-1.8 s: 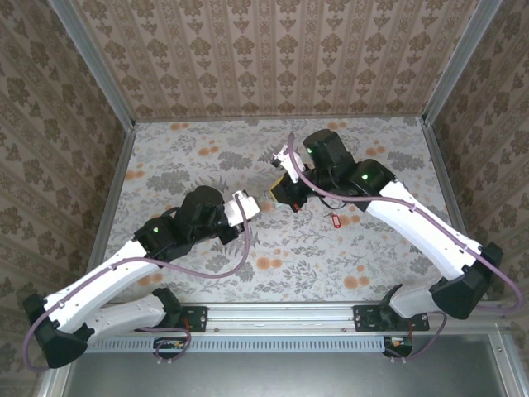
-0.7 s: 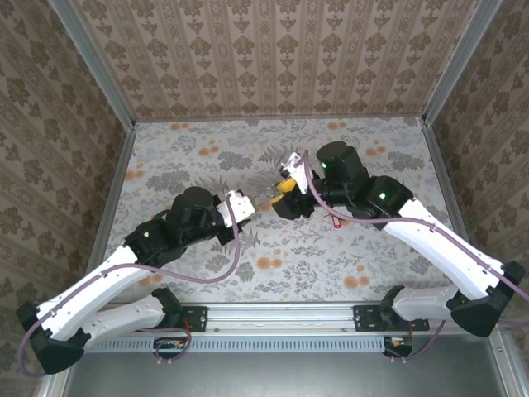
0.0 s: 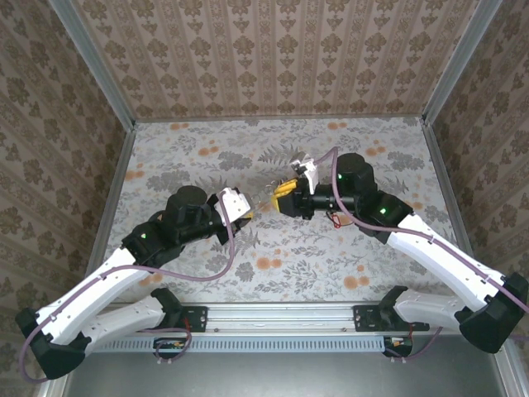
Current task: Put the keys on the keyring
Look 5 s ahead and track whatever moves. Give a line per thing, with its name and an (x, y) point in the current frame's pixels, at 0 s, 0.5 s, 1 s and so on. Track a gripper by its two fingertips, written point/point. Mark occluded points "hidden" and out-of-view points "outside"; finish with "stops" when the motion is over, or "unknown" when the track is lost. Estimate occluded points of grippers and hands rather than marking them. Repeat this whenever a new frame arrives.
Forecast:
robot's right gripper: (271, 199)/(275, 193) (269, 195)/(272, 190) (269, 196)/(272, 190) (268, 233)/(272, 218) (254, 221)/(259, 209) (253, 213)/(258, 203) (248, 210)/(252, 202) (250, 209)/(254, 200) (253, 200)/(258, 192) (251, 197)/(256, 188) (250, 194)/(255, 186)

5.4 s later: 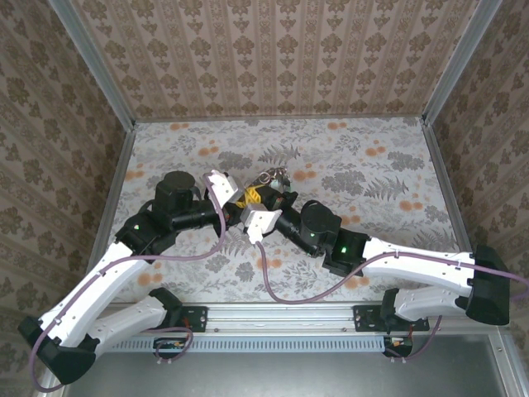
robot's right gripper: (248, 190)/(249, 188) (251, 185)/(251, 185) (253, 188)/(253, 187) (261, 186)/(261, 185) (280, 178)/(280, 177) (260, 203)/(267, 189) (250, 201)/(256, 189) (248, 198)/(253, 188) stops

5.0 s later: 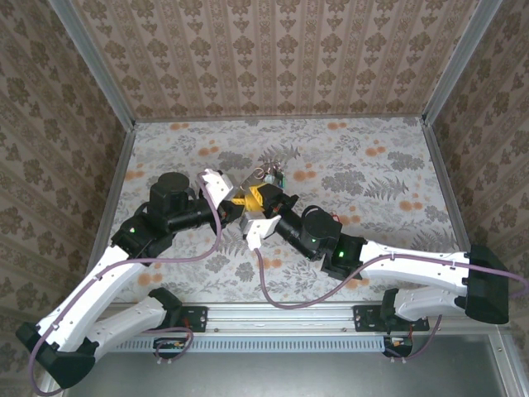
metal keyring plate with tagged keys: (255, 186) (256, 190) (259, 203) (262, 217) (271, 229) (279, 242) (282, 247) stops
robot's left gripper: (246, 199)/(248, 202) (248, 206)/(250, 208) (248, 206)/(249, 208) (256, 222)/(257, 223) (271, 246)/(272, 246) (273, 247)/(276, 249) (267, 249)/(272, 251) (257, 243)/(263, 245) (242, 227)/(249, 228) (226, 210)/(233, 211) (220, 207)/(227, 208)
robot's right gripper: (247, 195)/(251, 187) (248, 194)/(254, 184) (248, 193)/(252, 183) (308, 178)/(320, 168) (314, 173)/(325, 166) (314, 176)/(324, 170) (311, 178)/(320, 172) (299, 188)/(307, 182) (275, 215)/(279, 210) (262, 228)/(266, 222) (265, 232)/(268, 227)

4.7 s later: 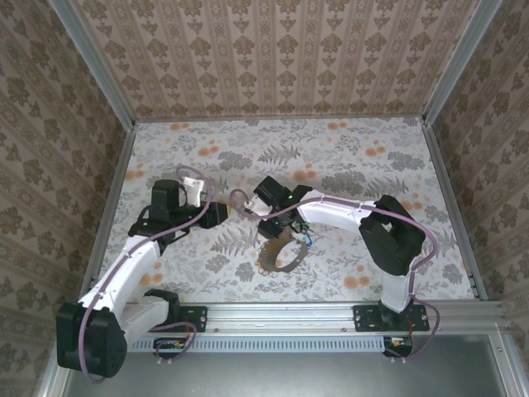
metal keyring plate with tagged keys: (283, 250) (283, 250) (283, 250) (283, 250) (281, 248) (273, 241) (265, 227) (259, 231) (259, 234) (260, 235) (254, 237)
robot's left gripper: (222, 208)/(230, 209) (219, 207)/(226, 208) (218, 207)/(225, 208) (218, 207)/(225, 208) (216, 206)/(224, 207) (222, 203)/(228, 205) (244, 212)/(246, 220) (250, 213)/(252, 222) (252, 209)/(254, 218) (259, 211)/(260, 216) (259, 214)/(259, 214)
robot's right gripper: (264, 231)/(268, 226) (264, 235)/(268, 230) (267, 236)/(270, 232) (269, 237)/(272, 233) (271, 234)/(271, 234) (265, 230)/(266, 229) (262, 210)/(262, 210) (263, 205)/(263, 205) (263, 210)/(263, 209) (263, 212)/(263, 212) (265, 220)/(265, 211)

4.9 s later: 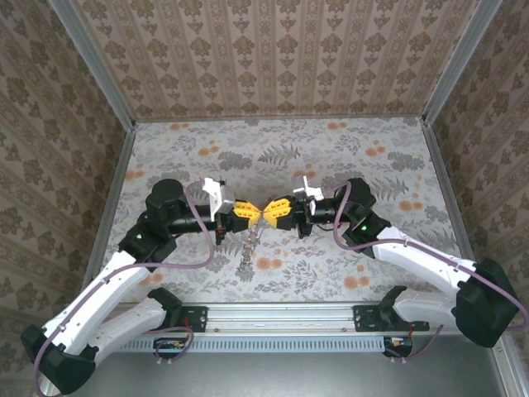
metal keyring plate with tagged keys: (252, 237) (260, 241) (260, 246) (265, 250) (264, 250) (261, 241) (263, 234) (265, 232) (266, 233) (268, 233) (269, 240)
robot's left gripper: (259, 213)/(259, 213) (263, 223)/(263, 223) (262, 228)/(262, 228) (264, 229)/(264, 229) (261, 223)/(262, 235) (252, 217)/(254, 226) (256, 211)/(257, 222) (260, 205)/(261, 216) (264, 210)/(264, 210) (260, 209)/(260, 209) (263, 227)/(263, 227)
robot's right gripper: (264, 215)/(264, 213) (271, 223)/(273, 211) (270, 228)/(270, 220) (266, 232)/(266, 226) (266, 229)/(266, 228) (268, 218)/(268, 217) (269, 209)/(269, 208) (269, 209)/(269, 208) (268, 209)/(268, 209) (274, 219)/(275, 208) (274, 232)/(275, 224)

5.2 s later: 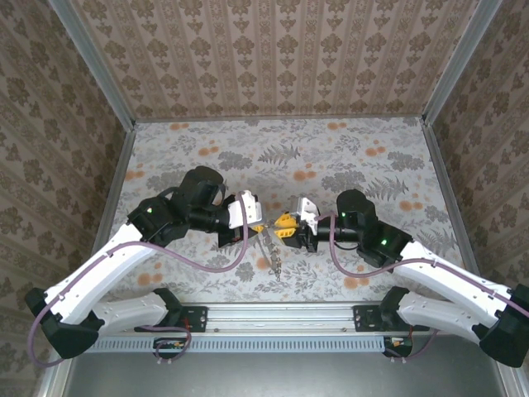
robot's left gripper: (262, 228)/(262, 228) (263, 232)/(263, 232) (263, 232)/(263, 232) (264, 224)/(265, 229) (265, 219)/(266, 227) (266, 217)/(267, 223) (266, 219)/(266, 219) (265, 222)/(265, 222) (259, 226)/(259, 226) stops
robot's right gripper: (274, 233)/(276, 224) (271, 235)/(272, 226) (268, 231)/(268, 230) (270, 222)/(270, 222) (269, 219)/(269, 218) (269, 219)/(269, 219) (268, 219)/(268, 218) (270, 228)/(274, 212) (323, 200)/(340, 197) (333, 206)/(346, 205) (331, 212)/(339, 211)

